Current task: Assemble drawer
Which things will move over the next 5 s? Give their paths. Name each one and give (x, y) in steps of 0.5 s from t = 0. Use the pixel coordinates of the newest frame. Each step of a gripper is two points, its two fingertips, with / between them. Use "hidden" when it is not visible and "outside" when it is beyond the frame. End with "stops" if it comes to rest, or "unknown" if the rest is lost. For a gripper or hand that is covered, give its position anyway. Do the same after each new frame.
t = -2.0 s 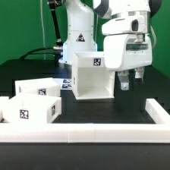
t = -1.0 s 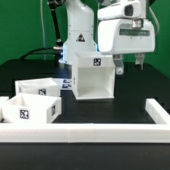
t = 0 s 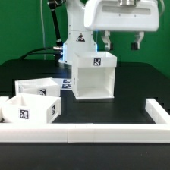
white drawer housing: (94, 75) (94, 75) (94, 75) (94, 75) (94, 75) (95, 75) (95, 76) (95, 76) (98, 80) (106, 86) (113, 92)
gripper: (111, 49)/(132, 49) (108, 48)/(129, 48) (98, 44)/(120, 45) (98, 45)/(120, 46) (102, 54)/(123, 54) (106, 58)/(118, 57) (111, 58)/(113, 58) (111, 58)/(113, 58) (115, 61)/(116, 61) (127, 68)/(128, 68) (136, 74)/(138, 74)

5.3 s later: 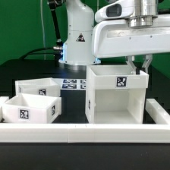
white drawer housing: (117, 96) (119, 95) (115, 94) (120, 93) (126, 92) (136, 92) (140, 97) (141, 98) stops
gripper: (139, 76)/(140, 75) (141, 75)/(143, 75) (139, 73)/(141, 73) (138, 73)/(140, 73) (138, 72)/(139, 71) (139, 72)/(140, 72) (145, 78)/(145, 78) (148, 80)/(149, 80) (145, 81)/(151, 81) (127, 61)/(146, 57) (120, 59)/(142, 53)

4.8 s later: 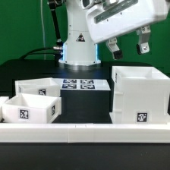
gripper: (120, 58)/(141, 53) (109, 61)/(138, 56) (100, 63)/(131, 57) (66, 67)/(96, 65) (51, 74)/(80, 73) (50, 80)/(78, 79) (42, 96)/(70, 97) (39, 107)/(66, 109) (42, 113)/(70, 115) (48, 113)/(60, 114) (54, 113)/(55, 113)

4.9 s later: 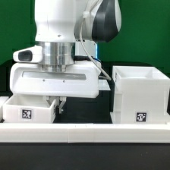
white drawer tray with knob: (31, 109) (37, 97) (43, 95) (49, 95) (58, 97) (70, 99) (80, 101) (75, 101) (74, 102) (80, 104) (86, 107)
gripper: (53, 113)/(55, 114) (57, 105)/(59, 105) (61, 95)/(63, 95) (60, 96)/(61, 96) (71, 97)/(72, 97) (70, 98)/(70, 97) (74, 99)/(74, 99) (63, 100)/(63, 99) (67, 101)/(67, 100) (69, 103)/(69, 102) (80, 105)/(79, 105)

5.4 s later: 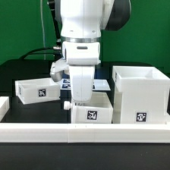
white drawer tray with knob: (91, 108) (95, 109) (96, 110) (98, 111) (99, 112) stops
gripper: (79, 106)/(79, 105) (83, 107)/(83, 106) (85, 108)/(85, 107) (87, 108)/(86, 108) (87, 109)/(87, 109) (87, 109)/(87, 109) (87, 110)/(87, 109) (87, 108)/(87, 107) (87, 110)/(87, 109) stops

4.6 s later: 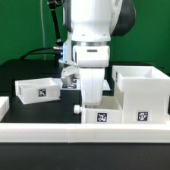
white drawer tray with knob: (101, 112) (99, 112) (99, 112) (101, 112) (103, 112) (104, 113) stops
gripper: (90, 110)/(89, 110) (88, 110)/(88, 110) (87, 110)/(87, 109) (90, 110)/(90, 109) (89, 110)/(89, 109) (93, 110)/(93, 110) (93, 111)/(93, 109) (96, 109)/(94, 100) (84, 94)/(82, 86) (61, 103)/(62, 94) (68, 119)/(68, 107)

